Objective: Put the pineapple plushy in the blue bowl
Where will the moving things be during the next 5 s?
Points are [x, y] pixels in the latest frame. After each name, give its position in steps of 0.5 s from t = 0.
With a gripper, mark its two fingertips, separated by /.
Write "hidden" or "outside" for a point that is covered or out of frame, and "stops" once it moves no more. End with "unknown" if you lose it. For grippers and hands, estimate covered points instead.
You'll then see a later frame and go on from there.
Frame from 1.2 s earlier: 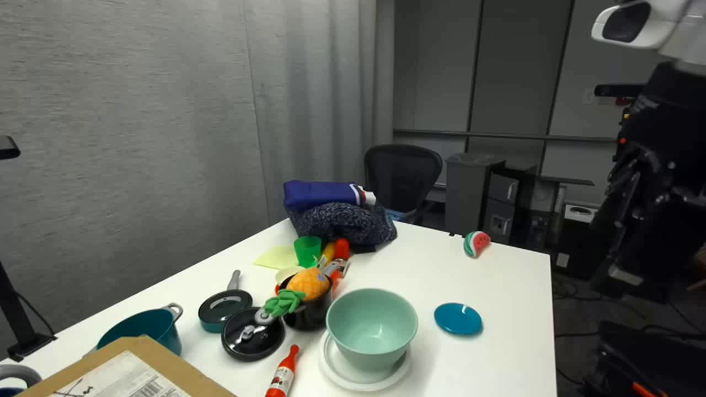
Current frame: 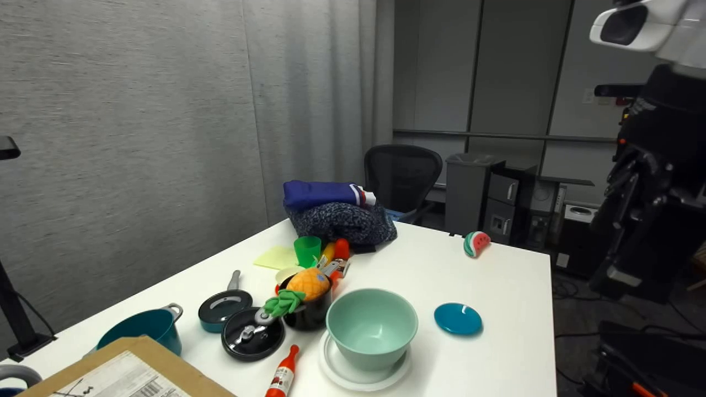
black robot gripper: [604, 289]/[655, 298] [507, 251]/[537, 245] [420, 237]/[449, 228] [361, 243]/[393, 227] [357, 244]/[389, 227] [345, 249]/[375, 232] [326, 257]/[352, 239] [307, 273]/[334, 254] [297, 286]/[325, 270] [300, 284]/[318, 274] [304, 277]/[312, 273]

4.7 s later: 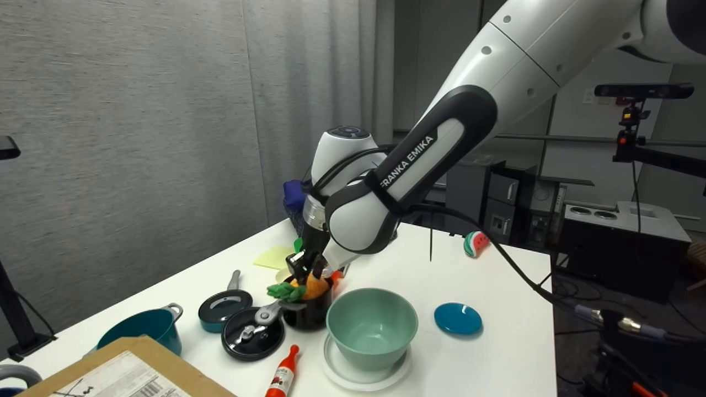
pineapple plushy: [301, 287] [299, 287] [299, 287] [300, 289] [302, 289] [293, 268] [288, 246] [314, 263] [354, 281] [369, 303] [374, 328]
black robot gripper: [301, 282]/[316, 276] [304, 275]/[311, 272] [292, 276]/[319, 264] [291, 285]/[319, 273] [295, 287]/[311, 280] [292, 261]/[301, 257] [288, 231]/[297, 228] [313, 246]/[323, 242] [352, 266]/[361, 261] [365, 283]/[378, 269] [367, 301]/[386, 276]

